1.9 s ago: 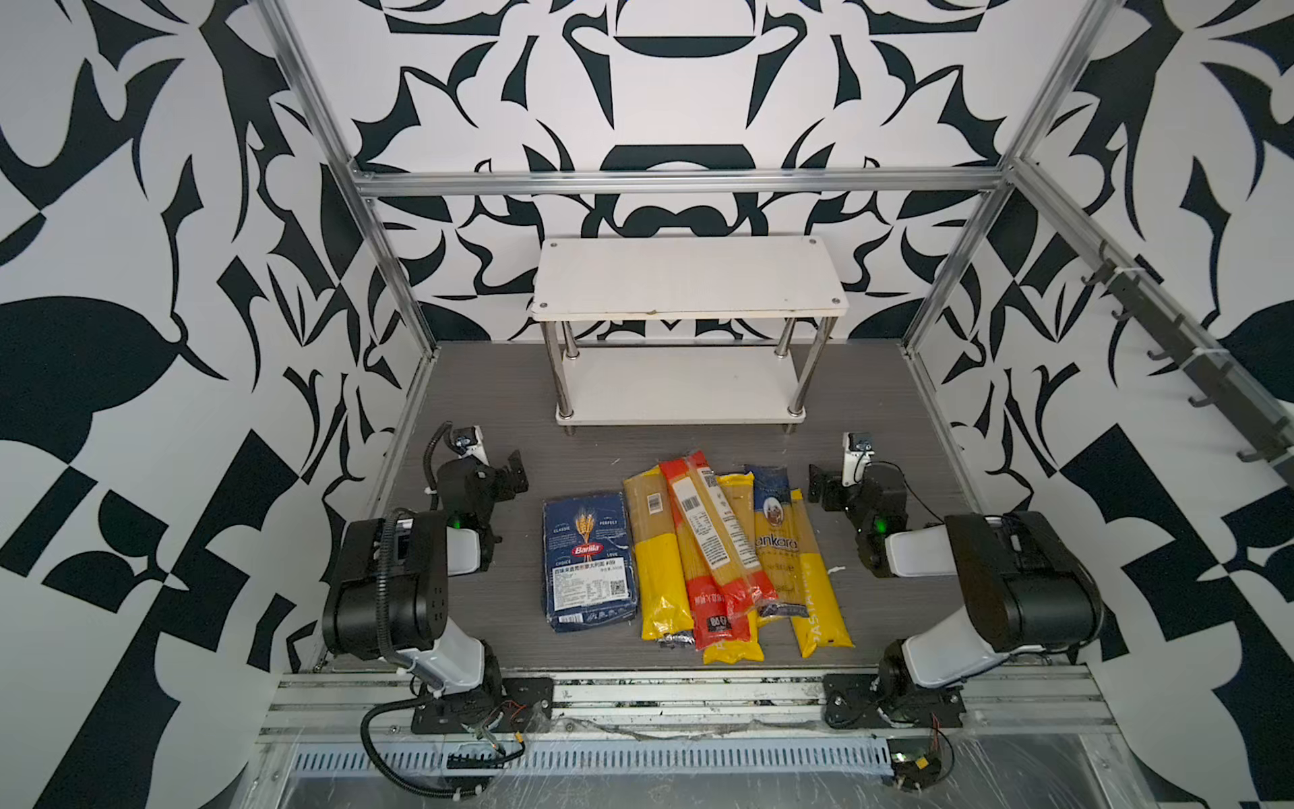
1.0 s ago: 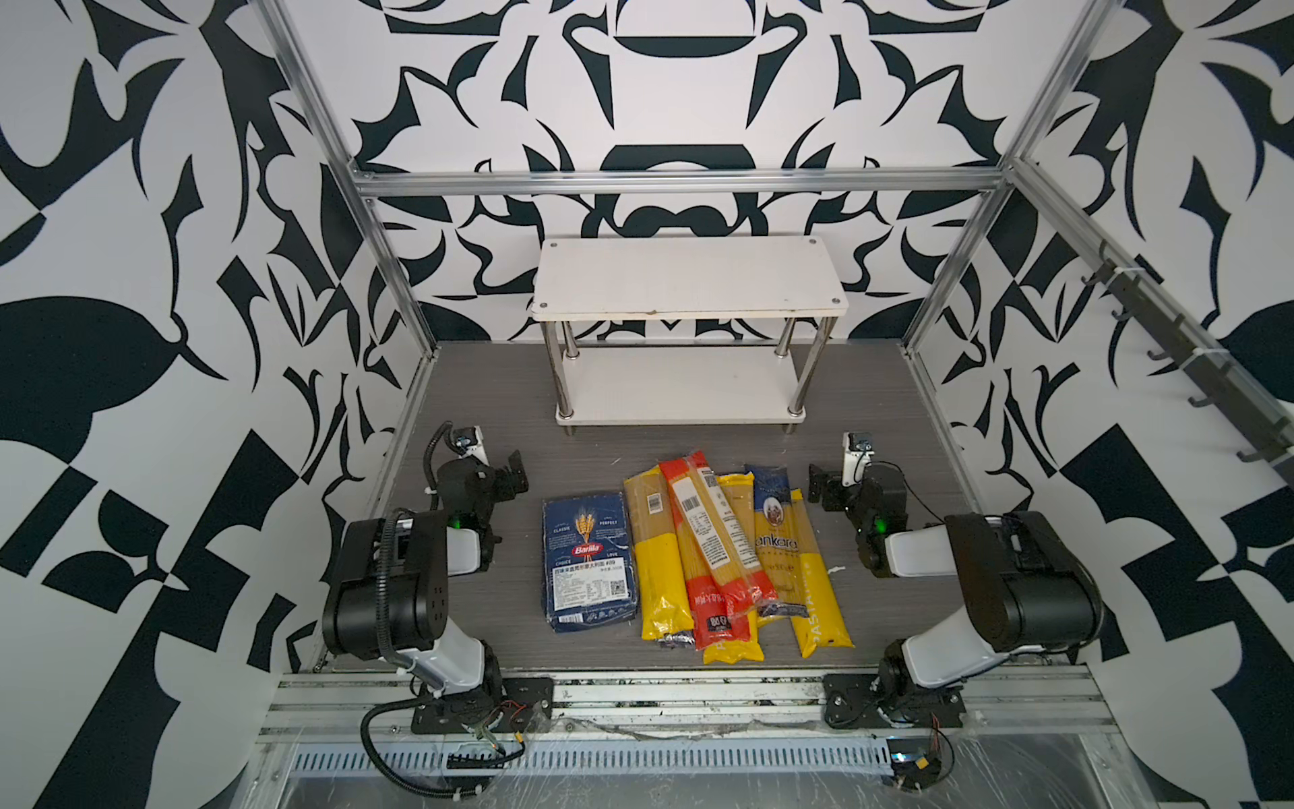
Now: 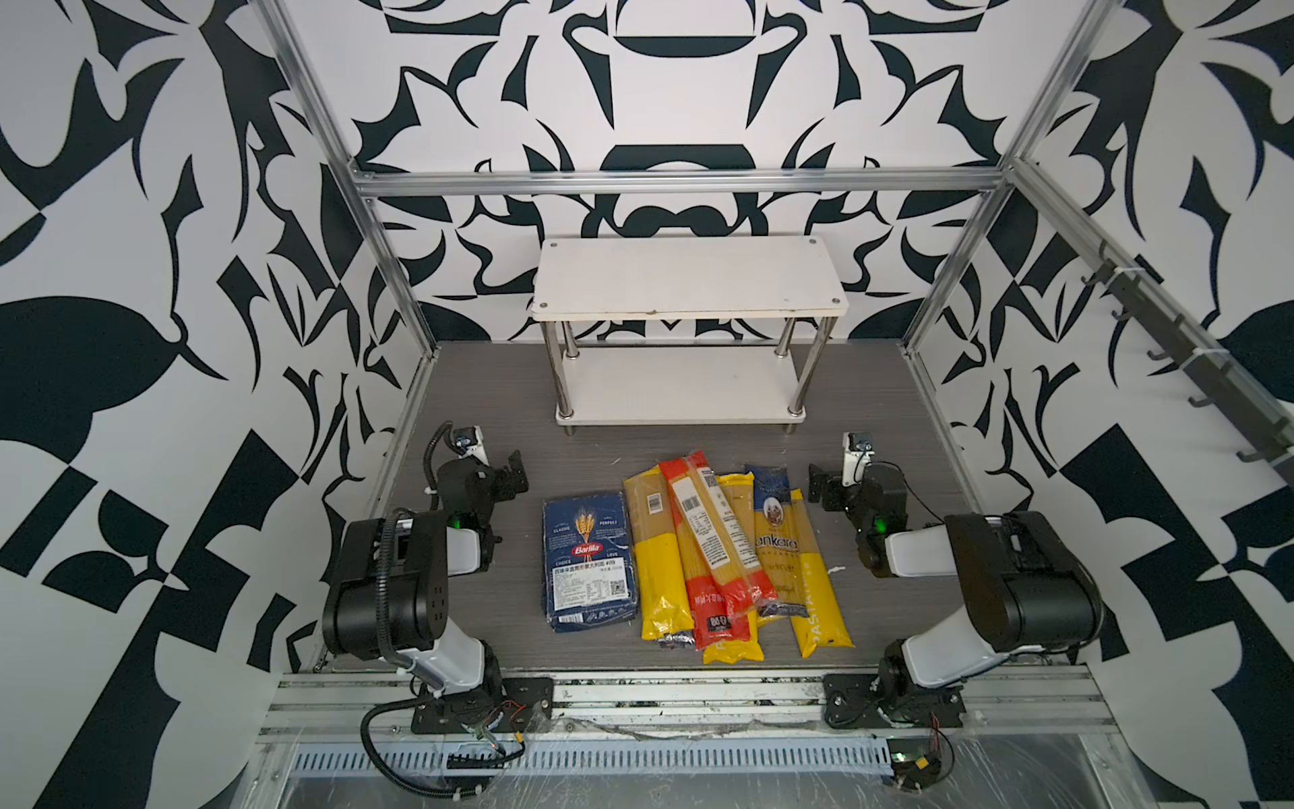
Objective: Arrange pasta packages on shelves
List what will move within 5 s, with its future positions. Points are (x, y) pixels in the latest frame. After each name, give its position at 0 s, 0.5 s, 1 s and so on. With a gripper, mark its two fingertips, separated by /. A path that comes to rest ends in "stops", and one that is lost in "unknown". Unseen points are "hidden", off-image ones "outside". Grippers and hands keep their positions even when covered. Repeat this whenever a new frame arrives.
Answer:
red spaghetti pack with white label: (722, 532) (722, 532) (722, 532) (722, 532) (722, 532) (722, 532) (721, 532) (721, 536) (726, 512) (728, 441) (741, 349)
robot's left gripper: (469, 461)/(516, 453) (470, 459)/(518, 451) (464, 413)/(517, 403) (536, 444)/(591, 438) (545, 499)/(603, 489) (537, 522)/(596, 509) (527, 521)/(587, 506) (531, 515)/(591, 502) (543, 487)/(604, 473) (565, 441)/(628, 430) (592, 379)/(655, 375)
robot's right gripper: (812, 466)/(859, 465) (814, 457)/(862, 455) (818, 454)/(872, 460) (735, 507)/(789, 491) (734, 569)/(785, 551) (714, 579)/(762, 560) (714, 574)/(745, 561) (722, 578)/(735, 574) (736, 568)/(749, 567) (729, 491)/(741, 490) (733, 401)/(746, 400)

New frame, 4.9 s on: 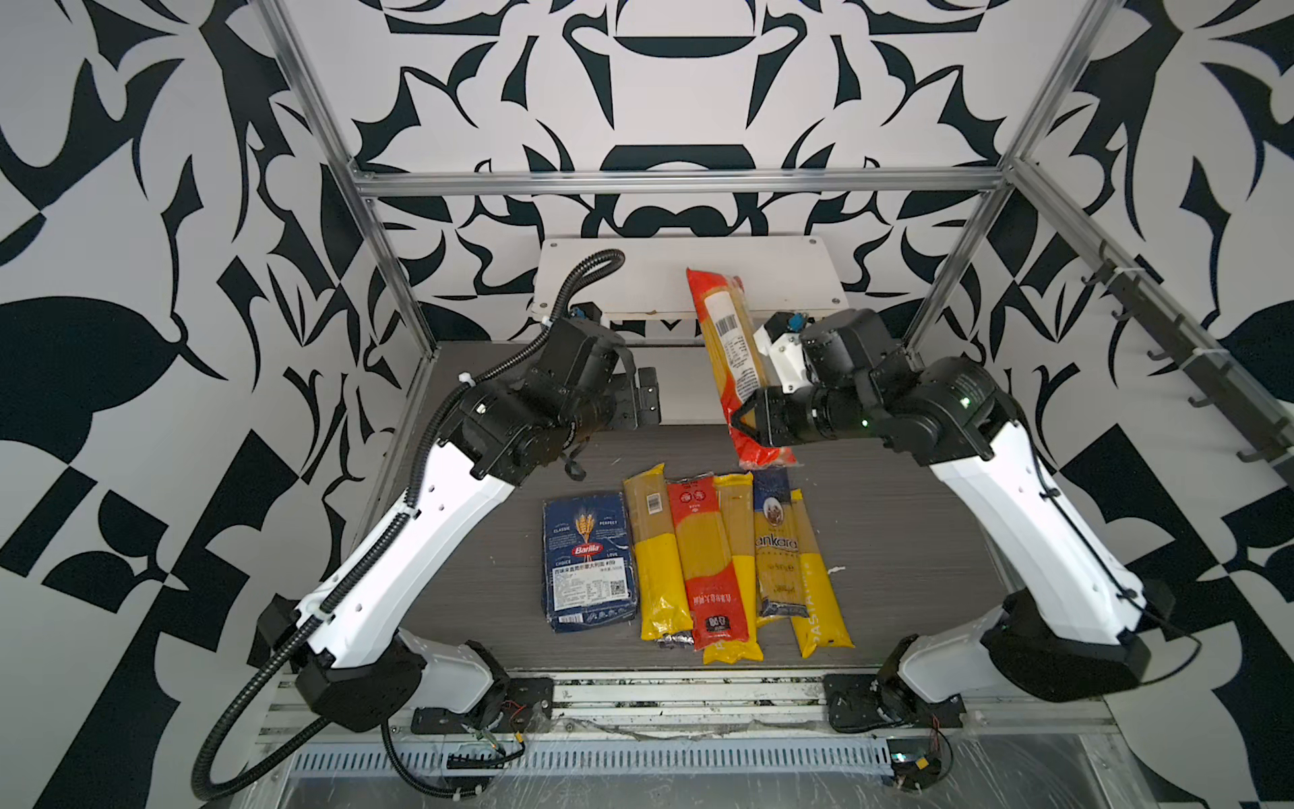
red spaghetti pack with white label: (738, 366) (752, 281) (800, 254) (788, 266) stops
robot's left gripper: (589, 392)/(652, 387) (598, 355)/(658, 354) (590, 344)/(647, 343) (595, 340)/(650, 336) (596, 348)/(650, 344) (607, 357)/(659, 349) (619, 402)/(673, 392) (633, 478)/(693, 472) (606, 502)/(668, 491) (604, 501)/(666, 493) (592, 503)/(654, 494)
robot's right gripper: (734, 419)/(748, 418) (740, 330)/(754, 331) (776, 294)/(789, 298) (774, 281)/(796, 290) (794, 260)/(824, 271) (798, 371)/(832, 381) (766, 509)/(799, 516) (769, 563)/(821, 577) (762, 582)/(810, 589) (760, 588)/(804, 593) (769, 589)/(793, 591)

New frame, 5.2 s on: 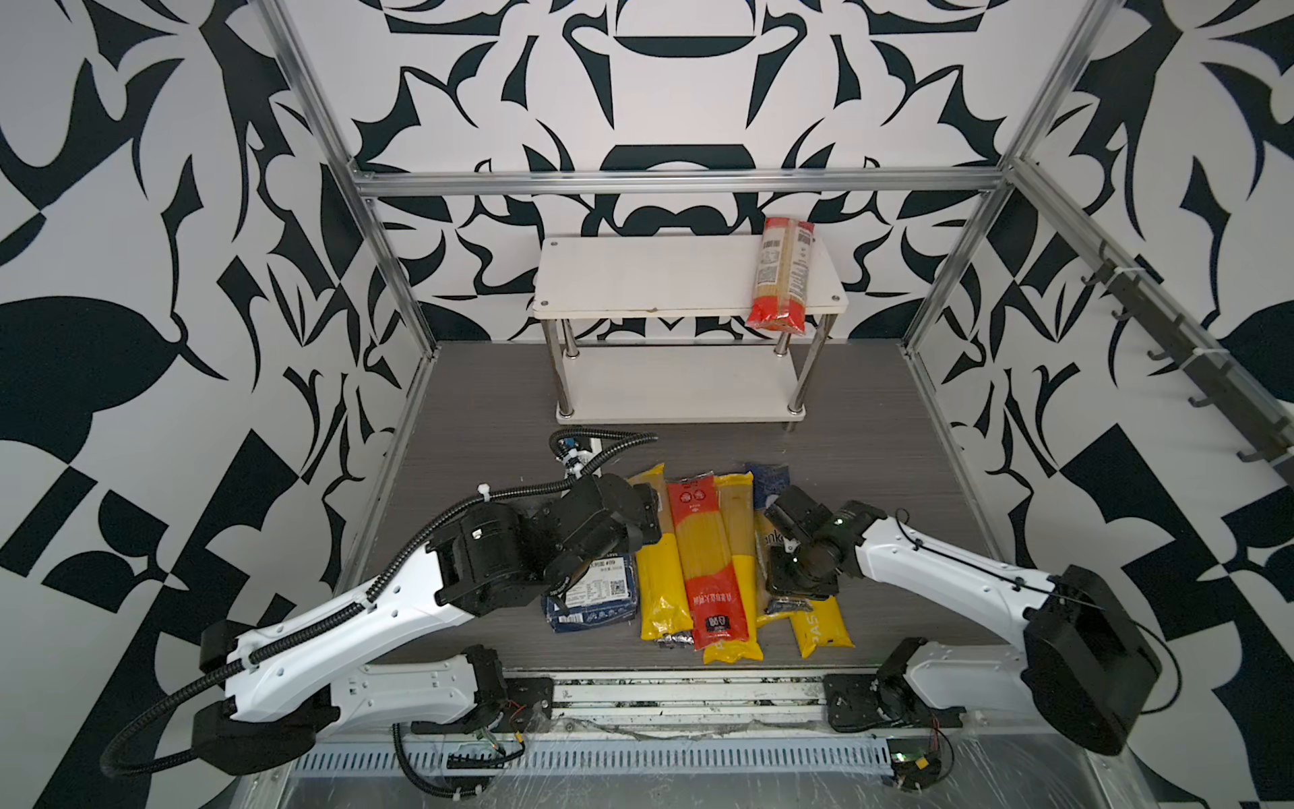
blue and clear spaghetti pack: (778, 538) (778, 546) (774, 548) (768, 530) (762, 512) (730, 443) (698, 365) (695, 285) (710, 255) (722, 259) (712, 275)
robot's left gripper: (592, 503)/(654, 494) (603, 496)/(666, 490) (595, 488)/(658, 478) (586, 480)/(649, 467) (586, 469)/(649, 456) (555, 435)/(616, 416) (557, 387)/(615, 369) (545, 353)/(601, 338) (544, 338)/(595, 324) (544, 348)/(594, 332) (532, 367)/(583, 350)
robot's right gripper: (769, 588)/(791, 590) (766, 594)/(787, 599) (763, 591)/(783, 598) (770, 585)/(790, 593) (761, 555)/(779, 562) (737, 495)/(753, 501) (707, 434)/(724, 438) (696, 324)/(713, 330) (703, 293)/(719, 301) (714, 297)/(731, 305) (726, 263)/(753, 274)

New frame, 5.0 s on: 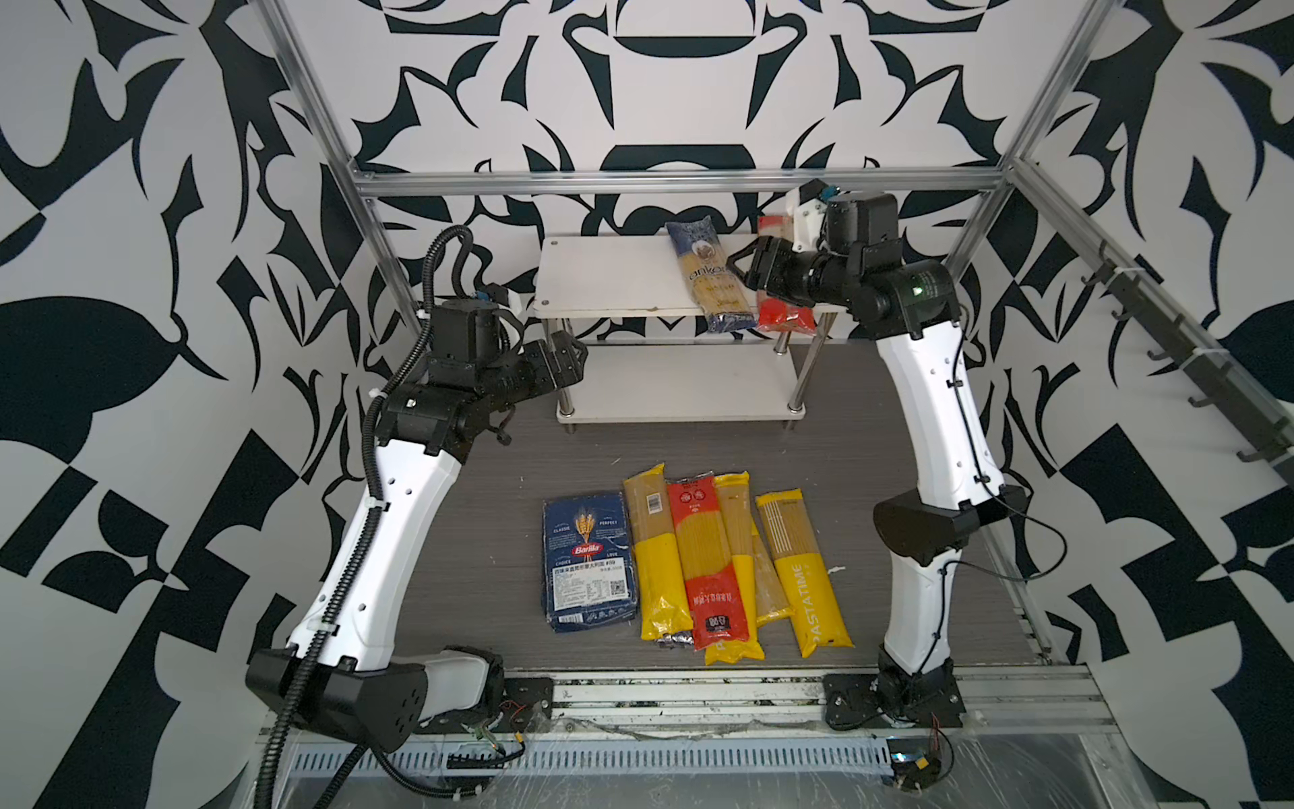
robot's left gripper: (532, 367)/(583, 350) (532, 355)/(582, 337) (589, 302)/(634, 283) (649, 278)/(692, 258) (698, 267)/(734, 244) (707, 263)/(740, 239) (666, 274)/(710, 255) (587, 369)/(639, 355) (520, 446)/(571, 422) (482, 499)/(532, 463) (479, 499)/(534, 470)
robot's right gripper: (726, 263)/(753, 274) (747, 278)/(776, 288) (790, 381)/(822, 390) (793, 400)/(824, 409) (786, 411)/(816, 420) (797, 418)/(828, 428) (790, 430)/(823, 440) (770, 500)/(805, 506) (717, 558)/(751, 554) (664, 584)/(695, 575) (626, 598)/(658, 589)

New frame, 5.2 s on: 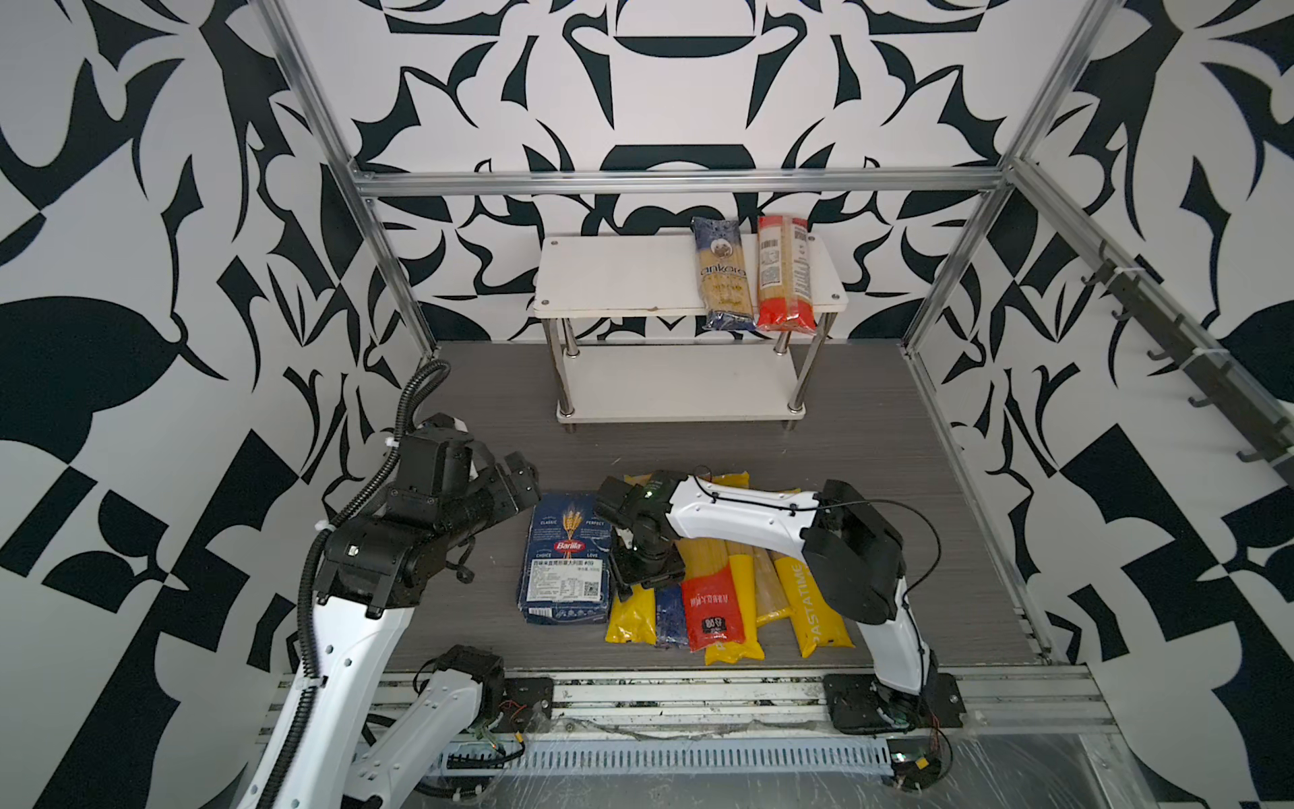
yellow spaghetti pack: (637, 560) (629, 558) (631, 558) (625, 550) (638, 532) (649, 511) (662, 492) (673, 460) (676, 397) (679, 327) (681, 257)
wide blue Barilla pasta bag: (568, 556) (542, 554) stops
robot's left gripper: (477, 497)/(533, 471) (473, 491)/(532, 469) (472, 485)/(532, 463) (472, 469)/(532, 448) (472, 463)/(531, 439) (477, 452)/(533, 426) (479, 433)/(533, 406) (485, 441)/(536, 412) (491, 435)/(541, 405) (503, 412)/(551, 383) (514, 388)/(563, 363)
robot's right gripper: (623, 599)/(655, 590) (595, 599)/(642, 587) (611, 602)/(652, 588) (626, 599)/(643, 594) (639, 571)/(653, 570) (659, 551)/(671, 552) (668, 533)/(679, 533) (678, 513)/(689, 513) (685, 447)/(695, 447) (681, 325)/(689, 330) (668, 299)/(674, 306)

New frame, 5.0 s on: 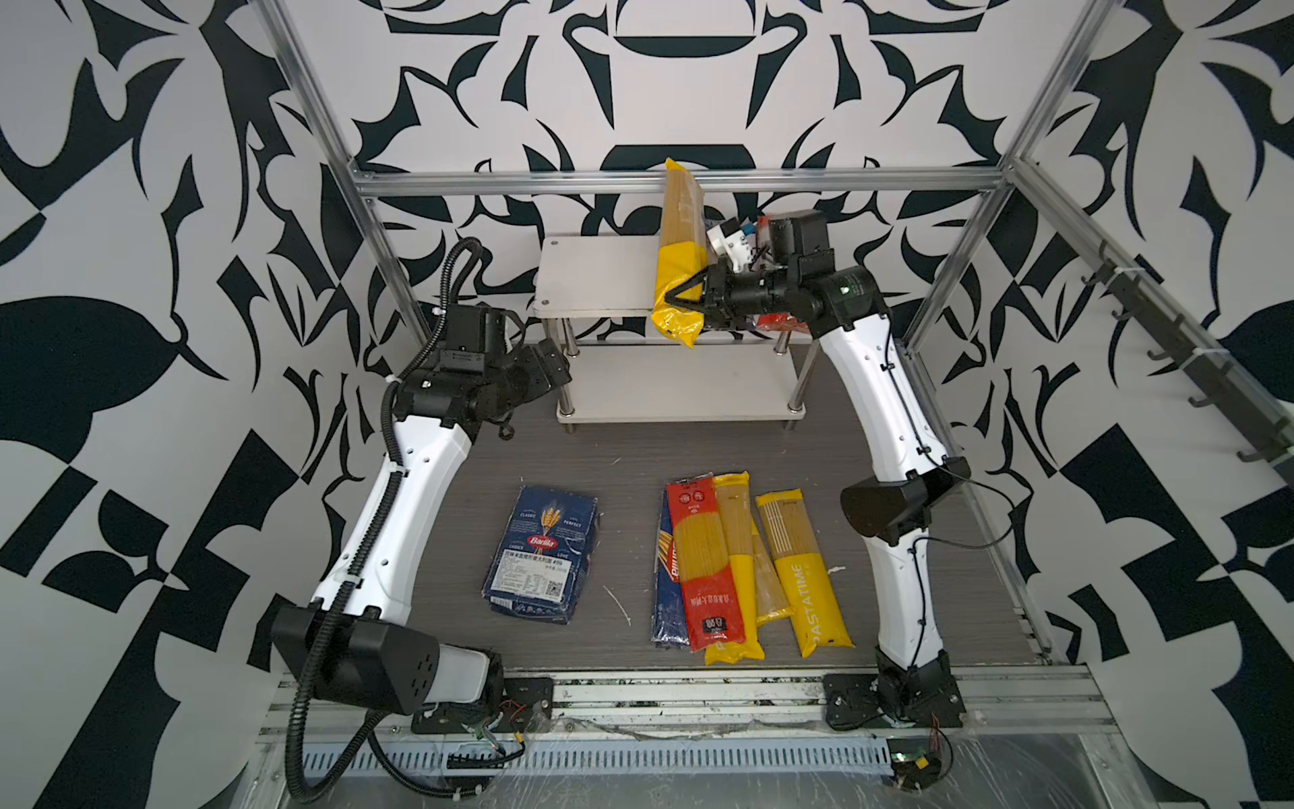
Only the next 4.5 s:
robot's left gripper: (515, 388)/(563, 363) (514, 384)/(562, 359) (523, 386)/(568, 360) (549, 384)/(593, 360) (593, 341)/(638, 320) (617, 328)/(661, 309) (565, 371)/(615, 354) (502, 439)/(557, 419) (472, 478)/(532, 458) (466, 489)/(527, 469)
robot's right gripper: (667, 298)/(673, 304) (675, 263)/(689, 282) (696, 261)/(713, 277) (719, 375)/(747, 380) (766, 483)/(798, 489) (773, 489)/(806, 496) (746, 534)/(783, 535) (687, 592)/(740, 581) (680, 602)/(730, 590) (694, 605)/(709, 604)

